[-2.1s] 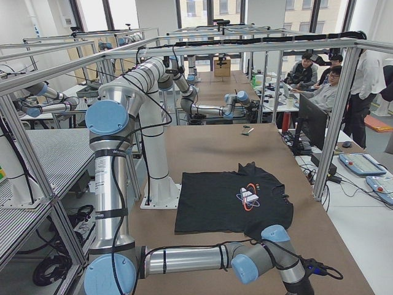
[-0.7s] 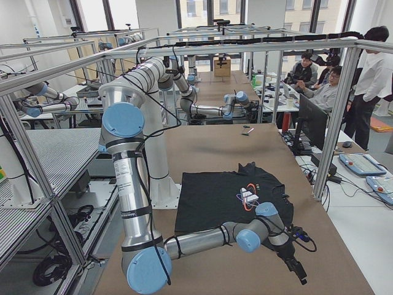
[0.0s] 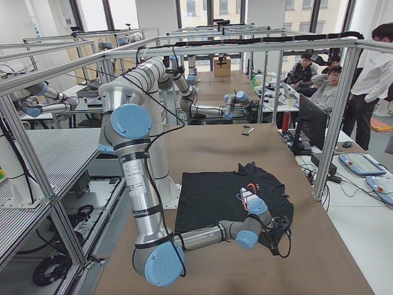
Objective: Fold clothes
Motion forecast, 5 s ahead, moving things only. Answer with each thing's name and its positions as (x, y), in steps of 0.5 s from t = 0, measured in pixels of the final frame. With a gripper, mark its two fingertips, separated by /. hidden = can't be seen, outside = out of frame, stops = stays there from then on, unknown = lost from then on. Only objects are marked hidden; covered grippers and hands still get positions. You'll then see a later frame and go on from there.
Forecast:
left gripper: (274, 256)/(279, 254) (272, 255)/(276, 253) (269, 254)/(274, 253) (268, 253)/(271, 252) (266, 250)/(269, 249) (265, 236)/(268, 236) (263, 223)/(266, 222) (260, 217)/(263, 216) (257, 216)/(260, 216) (253, 216)/(256, 216) (247, 220)/(250, 220)

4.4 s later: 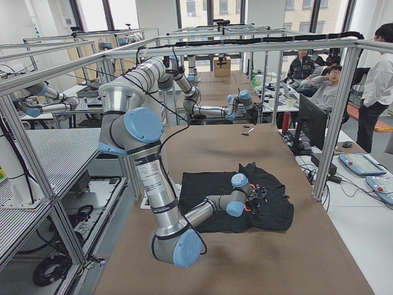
left gripper: (255, 216)/(258, 215) (248, 219)/(251, 219) (241, 223)/(245, 222) (237, 225)/(240, 225) (242, 220)/(245, 220) (244, 219)/(248, 218) (245, 218)/(250, 218) stops
right gripper: (254, 124)/(257, 124) (256, 125)/(258, 124) (257, 125)/(259, 125) (259, 127)/(261, 127) (263, 141)/(266, 141) (262, 149)/(264, 149) (258, 155)/(261, 155) (254, 161)/(257, 161) (252, 164)/(254, 164) (254, 162)/(256, 162) (258, 157)/(260, 157)

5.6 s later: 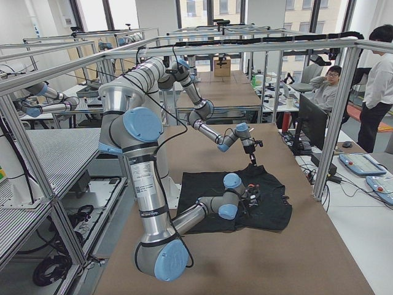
left gripper: (246, 218)/(252, 218) (245, 218)/(251, 218) (244, 218)/(251, 219) (244, 218)/(250, 219) (223, 220)/(229, 222) (201, 222)/(206, 225) (182, 226)/(188, 229) (170, 231)/(175, 234) (171, 232)/(175, 233) (173, 232)/(175, 232) (173, 228)/(175, 229)
right gripper: (254, 165)/(256, 165) (256, 171)/(258, 170) (257, 176)/(259, 176) (259, 182)/(261, 181) (244, 178)/(247, 177) (228, 173)/(231, 172) (221, 170)/(224, 169) (220, 170)/(223, 168) (220, 170)/(223, 168) (218, 170)/(221, 169) (209, 171)/(212, 170)

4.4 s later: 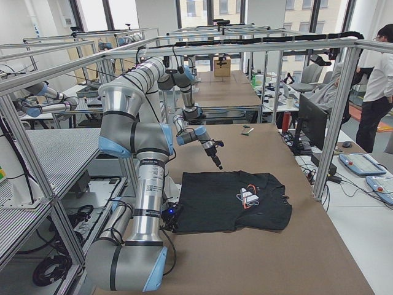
left gripper: (173, 232)/(174, 233) (173, 229)/(175, 230) (174, 226)/(176, 227) (174, 223)/(176, 223) (175, 222)/(177, 222) (175, 221)/(177, 222) (176, 218)/(178, 219) (177, 214)/(179, 215) (177, 200)/(179, 201) (174, 198)/(175, 199) (178, 198)/(180, 199)
right gripper: (220, 170)/(223, 168) (211, 171)/(214, 170) (202, 172)/(205, 171) (194, 173)/(197, 172) (188, 174)/(191, 173) (182, 174)/(185, 173) (184, 170)/(186, 169) (184, 166)/(186, 165) (185, 158)/(187, 158) (185, 158)/(186, 157) (190, 159)/(192, 158)

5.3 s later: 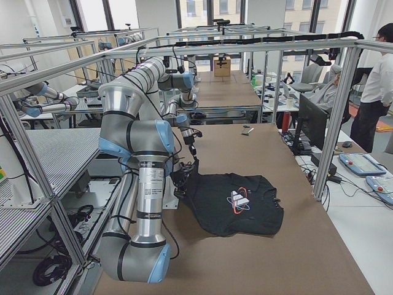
black printed T-shirt: (234, 203) (240, 204) (246, 205) (251, 205) (255, 206) stops
left gripper: (183, 199)/(185, 199) (217, 208)/(219, 208) (249, 218)/(252, 217) (263, 225)/(266, 224) (278, 232)/(281, 231) (265, 233)/(269, 232) (252, 235)/(257, 234) (239, 236)/(245, 235) (233, 238)/(239, 238) (229, 240)/(235, 240) (228, 238)/(233, 238)
right gripper: (195, 160)/(197, 159) (215, 158)/(217, 158) (233, 157)/(235, 157) (247, 165)/(249, 164) (261, 172)/(262, 171) (261, 171)/(263, 170) (261, 170)/(264, 169) (262, 169)/(265, 167) stops

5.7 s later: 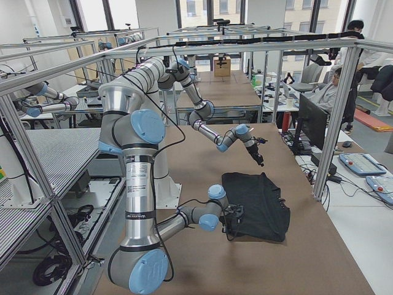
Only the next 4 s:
black printed T-shirt: (255, 206) (239, 208) (228, 209) (221, 209) (219, 209) (219, 209) (219, 209) (219, 209) (222, 206)
left gripper: (227, 234)/(230, 234) (204, 224)/(207, 224) (196, 219)/(199, 219) (197, 217)/(201, 218) (200, 217)/(205, 219) (203, 218)/(209, 220) stops
right gripper: (261, 167)/(264, 165) (261, 167)/(264, 166) (257, 167)/(260, 166) (249, 167)/(252, 165) (239, 170)/(242, 168) (228, 174)/(231, 172) (226, 176)/(229, 175) (226, 175)/(229, 174) (231, 170)/(233, 170)

